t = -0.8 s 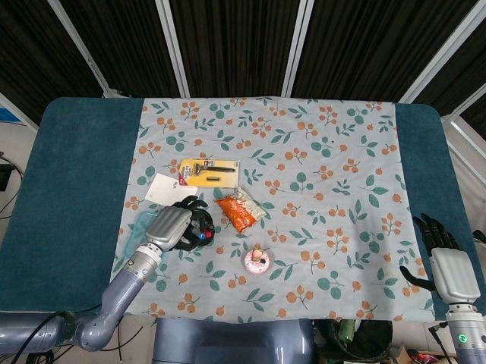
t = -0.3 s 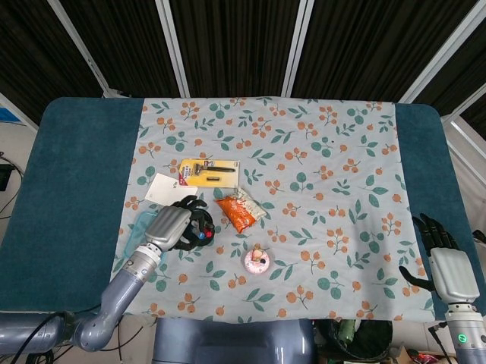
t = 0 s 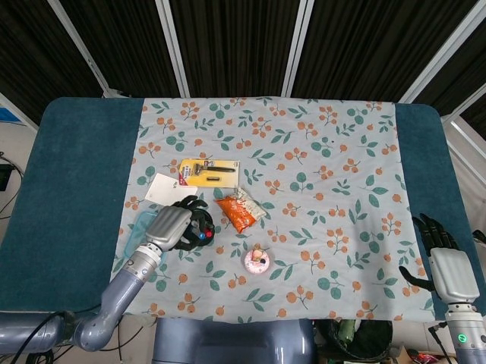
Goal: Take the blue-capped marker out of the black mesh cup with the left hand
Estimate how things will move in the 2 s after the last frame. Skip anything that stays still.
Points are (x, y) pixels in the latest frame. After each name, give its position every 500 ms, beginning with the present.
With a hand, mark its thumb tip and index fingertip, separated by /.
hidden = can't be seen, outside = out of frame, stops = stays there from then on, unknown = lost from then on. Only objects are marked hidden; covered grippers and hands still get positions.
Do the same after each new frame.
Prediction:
blue-capped marker: (199, 232) (200, 233) (188, 208) (169, 190) (129, 196)
left robot hand: (200, 239)/(202, 231) (200, 240)/(203, 232) (189, 214)/(191, 206) (170, 195)/(172, 187) (134, 201)/(134, 193)

